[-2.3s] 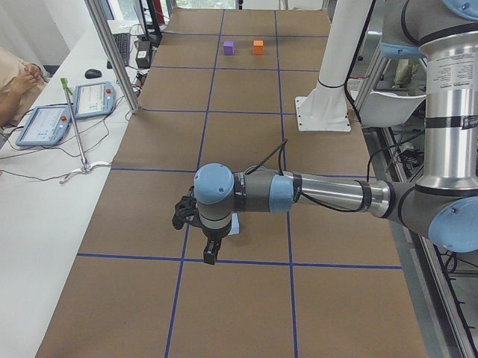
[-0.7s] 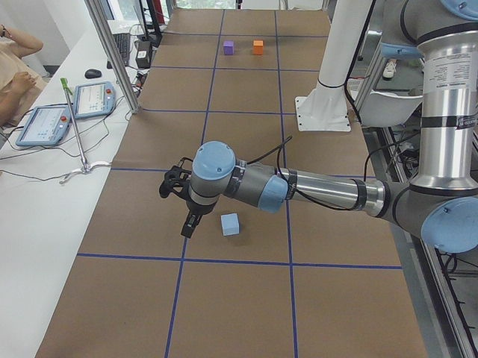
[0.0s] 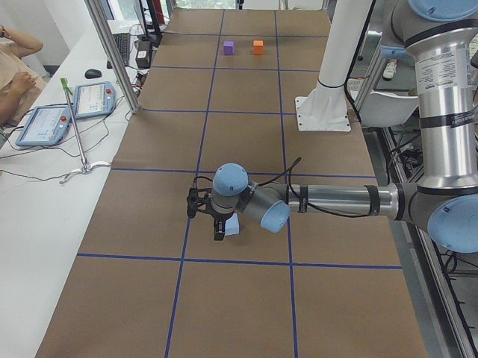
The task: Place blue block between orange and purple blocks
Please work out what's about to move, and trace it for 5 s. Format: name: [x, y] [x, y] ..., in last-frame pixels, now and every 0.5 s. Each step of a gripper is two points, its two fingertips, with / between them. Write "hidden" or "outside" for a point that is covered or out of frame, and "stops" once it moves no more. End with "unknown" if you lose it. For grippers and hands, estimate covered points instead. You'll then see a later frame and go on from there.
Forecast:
light blue block: [230, 225] [230, 225] [230, 225] [230, 223] [230, 217] [230, 207] [218, 158] [226, 128] [233, 106] stops
robot's left gripper: [217, 235]/[219, 211] [230, 231]/[229, 209] [231, 233]/[229, 212] [227, 235]/[226, 215] [227, 235]/[228, 222] [226, 214]/[228, 202] [214, 166]/[216, 156] [224, 122]/[225, 114] [231, 112]/[232, 106] [227, 110]/[229, 99] [206, 106]/[213, 96]
robot's right gripper: [238, 11]/[236, 5] [239, 11]/[236, 5] [239, 11]/[236, 5] [239, 11]/[237, 5] [238, 11]/[236, 5] [238, 11]/[236, 5] [239, 11]/[237, 5] [239, 11]/[237, 5] [239, 11]/[236, 5] [237, 10]/[234, 6] [227, 7]/[224, 5]

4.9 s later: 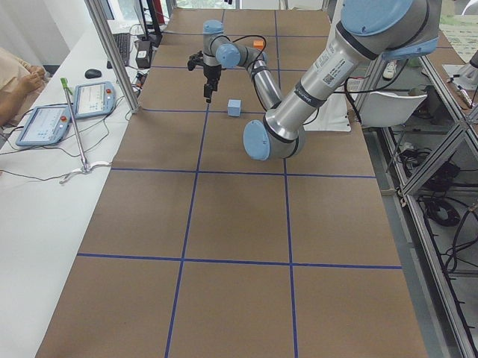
light blue block: [235, 108] [235, 108] [235, 108] [235, 108] [235, 108] [234, 106] [233, 101] [226, 69] [228, 44] [236, 34] [241, 32]
robot's left gripper: [210, 104]/[216, 94] [185, 132]/[196, 121] [177, 167]/[187, 151] [176, 215]/[190, 194] [187, 236]/[201, 212] [190, 238]/[203, 213] [191, 240]/[204, 215] [197, 250]/[209, 224] [205, 267]/[216, 242] [206, 266]/[214, 239] [206, 265]/[213, 238]
robot's right gripper: [228, 6]/[224, 4] [224, 23]/[224, 22] [224, 53]/[225, 48] [226, 84]/[229, 75] [230, 106]/[232, 96] [231, 113]/[233, 102] [230, 111]/[232, 104] [224, 74]/[224, 68] [222, 37]/[222, 32] [235, 31]/[234, 27] [238, 36]/[238, 33]

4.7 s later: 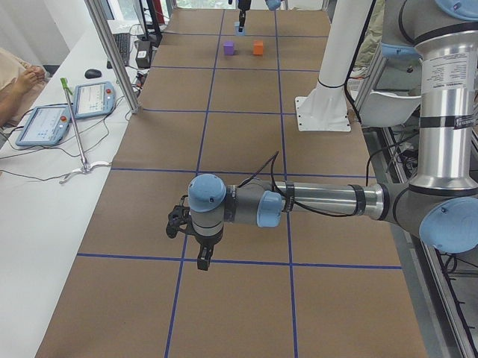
light blue block: [240, 28] [242, 36] [244, 43] [245, 46] stops
robot's left gripper: [206, 265]/[213, 238] [206, 264]/[213, 237] [205, 264]/[213, 237] [205, 264]/[213, 237] [205, 264]/[213, 237] [206, 265]/[214, 238] [209, 268]/[215, 241] [215, 271]/[221, 244] stops
robot's right gripper: [238, 33]/[237, 29] [239, 41]/[240, 37] [242, 48]/[243, 44] [242, 50]/[243, 46] [243, 45]/[243, 40] [240, 25]/[239, 20] [239, 8]/[238, 2] stops

